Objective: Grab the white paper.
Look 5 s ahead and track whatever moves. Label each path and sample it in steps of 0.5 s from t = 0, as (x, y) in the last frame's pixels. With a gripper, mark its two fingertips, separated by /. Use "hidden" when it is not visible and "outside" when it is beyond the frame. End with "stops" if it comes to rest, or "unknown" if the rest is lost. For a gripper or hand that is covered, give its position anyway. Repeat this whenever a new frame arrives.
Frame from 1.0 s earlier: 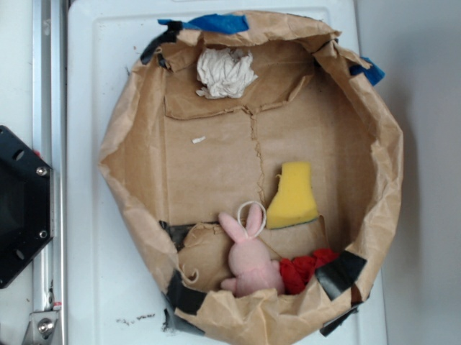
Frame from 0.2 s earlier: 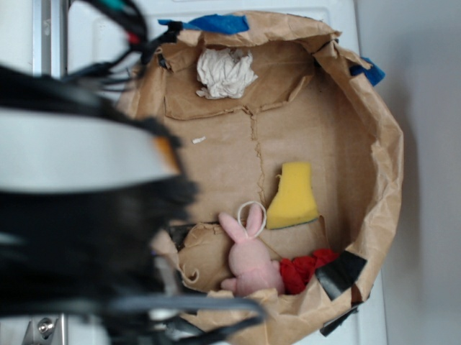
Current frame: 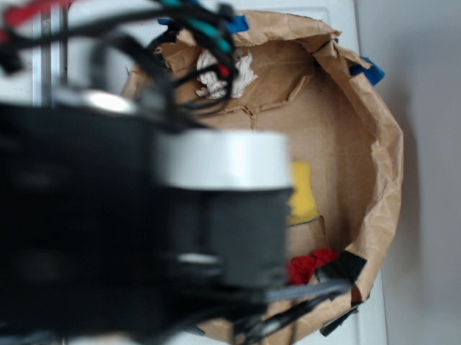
robot's right gripper: (180, 163)/(227, 254) (254, 117)/(317, 174) (262, 103)/(335, 138) (246, 91)/(315, 117) (222, 81)/(287, 97) (225, 67)/(288, 78) (212, 70)/(273, 83) (213, 73)/(274, 85) (211, 75)/(262, 85) (220, 76)/(253, 83) (214, 76)/(248, 84)

